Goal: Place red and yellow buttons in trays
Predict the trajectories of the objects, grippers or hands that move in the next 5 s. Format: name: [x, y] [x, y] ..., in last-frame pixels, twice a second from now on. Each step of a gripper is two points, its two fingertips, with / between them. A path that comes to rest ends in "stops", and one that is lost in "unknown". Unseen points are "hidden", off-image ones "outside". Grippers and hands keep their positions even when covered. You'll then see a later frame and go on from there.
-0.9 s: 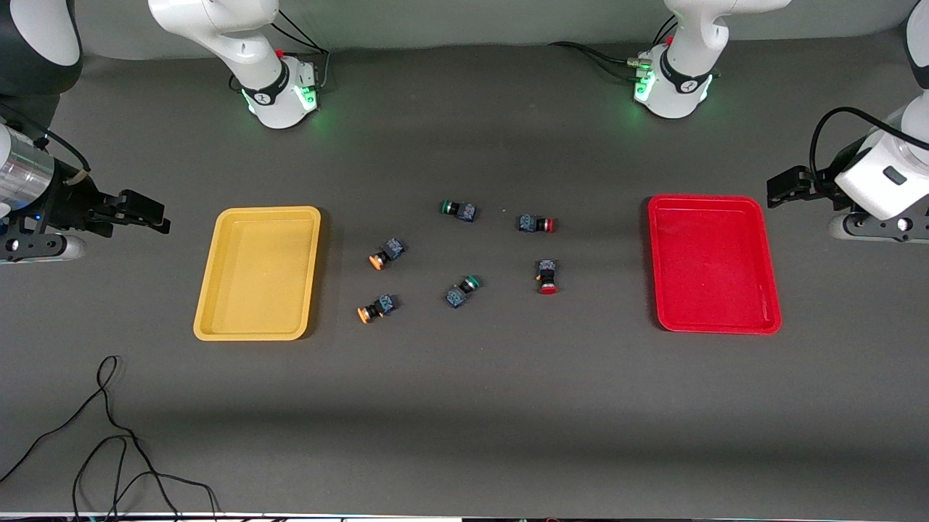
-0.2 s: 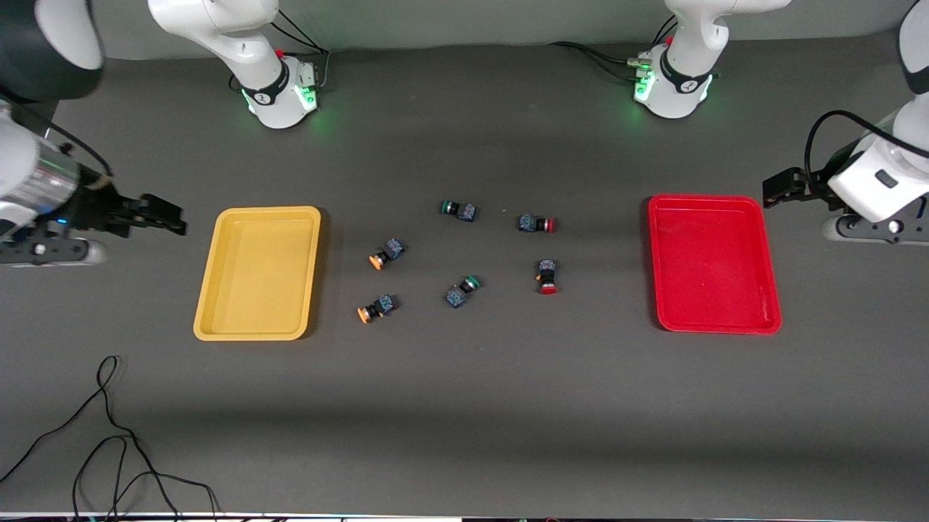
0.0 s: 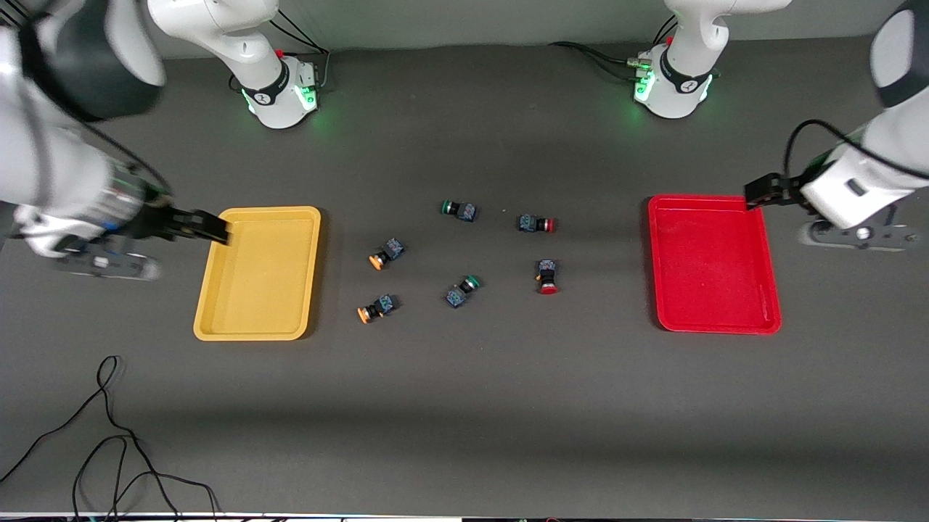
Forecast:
yellow-capped push button: [386, 254] [386, 254] [386, 254] [384, 254] [340, 252] [297, 251] [278, 248] [280, 249] hidden [280, 249] [280, 249]
red-capped push button: [536, 223] [536, 223] [536, 223] [536, 223] [536, 223] [536, 223] [536, 223] hidden hidden [704, 278] [704, 277]
robot's left gripper: [750, 206]/[807, 209] [631, 210]/[680, 201] [557, 203]/[588, 169] [556, 219]/[563, 176] [542, 242]/[545, 206] [536, 244]/[539, 210] [532, 238]/[534, 209] [534, 239]/[535, 223] [606, 270]/[601, 253] [708, 288]/[701, 270] [706, 285]/[700, 269]
robot's right gripper: [178, 236]/[228, 240] [317, 245]/[356, 261] [368, 244]/[399, 263] [380, 247]/[403, 261] [377, 248]/[391, 257] [292, 247]/[309, 255] [268, 242]/[283, 249] [260, 242]/[290, 255] [308, 274]/[339, 296] [365, 289]/[391, 315] [365, 293]/[388, 316]

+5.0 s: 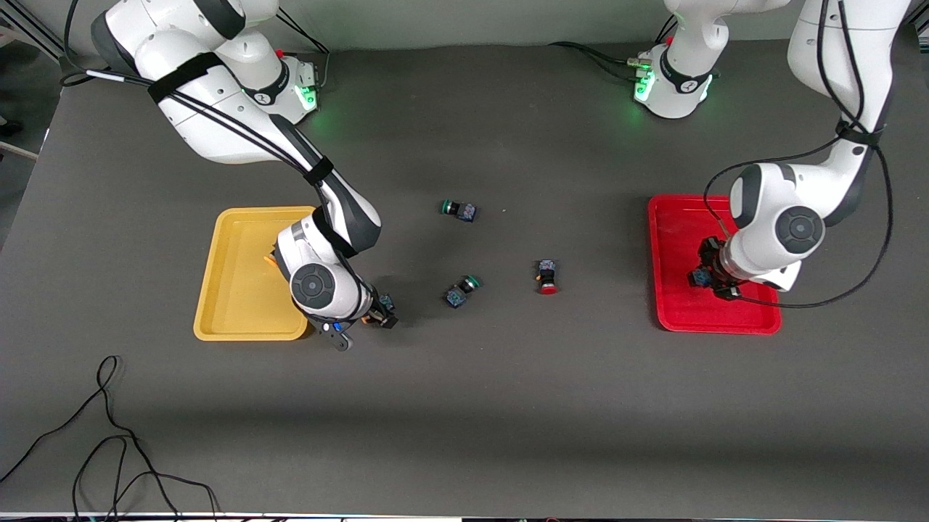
yellow-capped push button: [376, 309] [372, 307] [306, 297] [288, 297] [270, 297] [254, 297] stops
red-capped push button: [546, 276] [546, 276] [546, 276] hidden hidden hidden [598, 271] [669, 270] [753, 268] [739, 271] [739, 271]
robot's left gripper: [707, 286]/[701, 269] [718, 299]/[703, 261] [654, 301]/[664, 260] [559, 278]/[597, 260] [530, 270]/[567, 264] [537, 275]/[553, 273] [582, 281]/[600, 276] [721, 264]/[739, 263] [744, 264]/[761, 263] [750, 263]/[791, 262] [789, 237]/[844, 237]
robot's right gripper: [365, 292]/[389, 316] [370, 301]/[381, 313] [296, 290]/[311, 301] [238, 287]/[254, 293] [220, 288]/[253, 299] [162, 275]/[206, 289] [140, 239]/[189, 246] [126, 224]/[177, 226] [125, 224]/[176, 225] [122, 223]/[173, 223] [104, 223]/[156, 224]

